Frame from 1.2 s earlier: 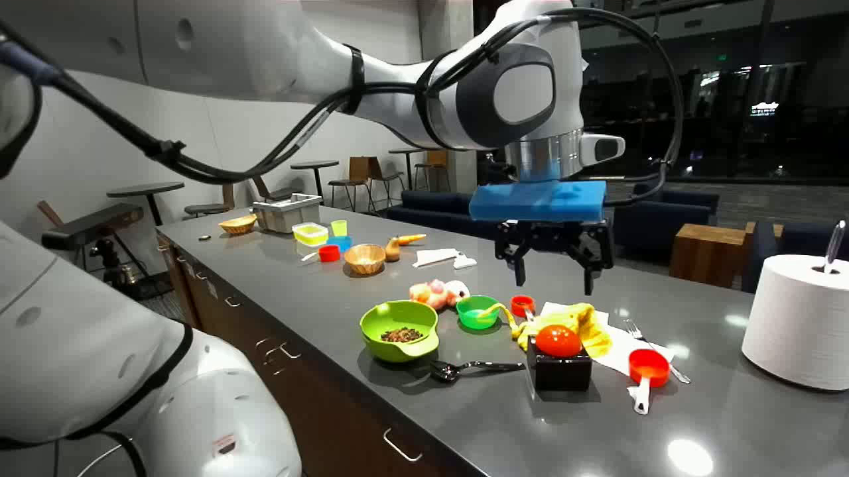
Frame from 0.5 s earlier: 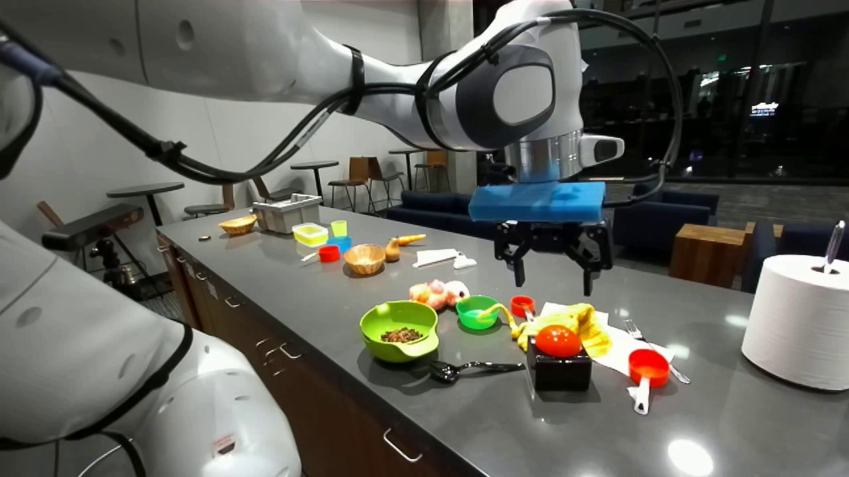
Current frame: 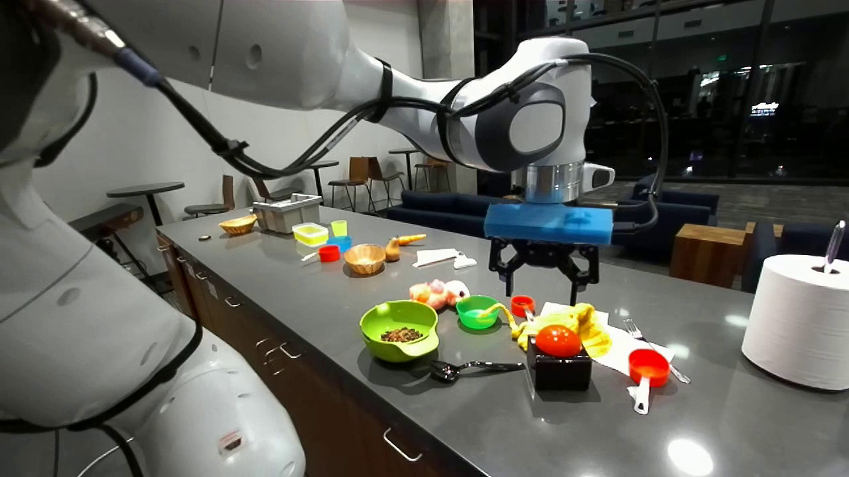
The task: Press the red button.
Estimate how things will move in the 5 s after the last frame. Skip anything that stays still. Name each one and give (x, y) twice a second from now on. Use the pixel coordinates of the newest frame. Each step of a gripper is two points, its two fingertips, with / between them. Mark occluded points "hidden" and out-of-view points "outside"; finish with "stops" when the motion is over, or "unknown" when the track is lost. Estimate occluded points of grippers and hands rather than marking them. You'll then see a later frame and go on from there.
gripper: (571, 304)/(513, 296) (577, 301)/(523, 294) (571, 289)/(524, 281) (572, 303)/(527, 292) (564, 316)/(519, 302) (554, 323)/(511, 307) (546, 332)/(504, 315) (540, 333)/(500, 317) (543, 333)/(504, 317) (548, 325)/(508, 310) (559, 312)/(518, 299)

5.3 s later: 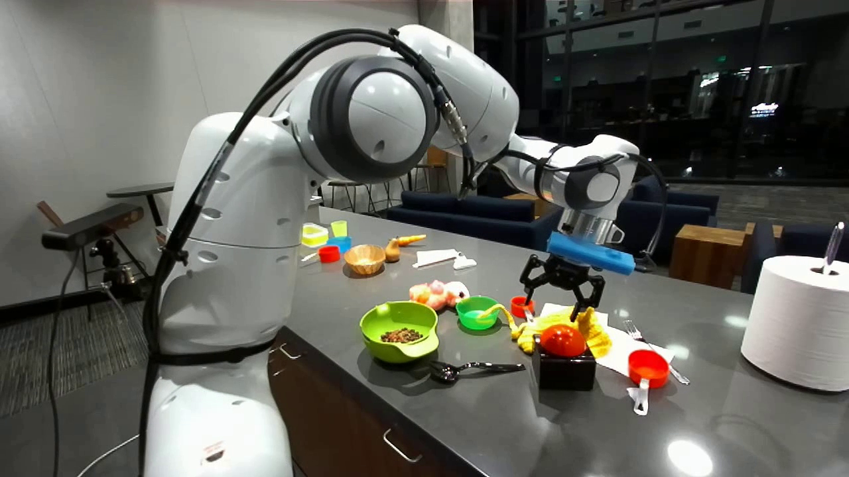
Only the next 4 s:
gripper: (570, 319)/(528, 304) (568, 329)/(527, 313) (566, 331)/(525, 314) (564, 332)/(523, 317) (561, 332)/(519, 318) (564, 329)/(522, 316) (599, 297)/(552, 291) (640, 262)/(584, 259) (632, 254)/(571, 251)

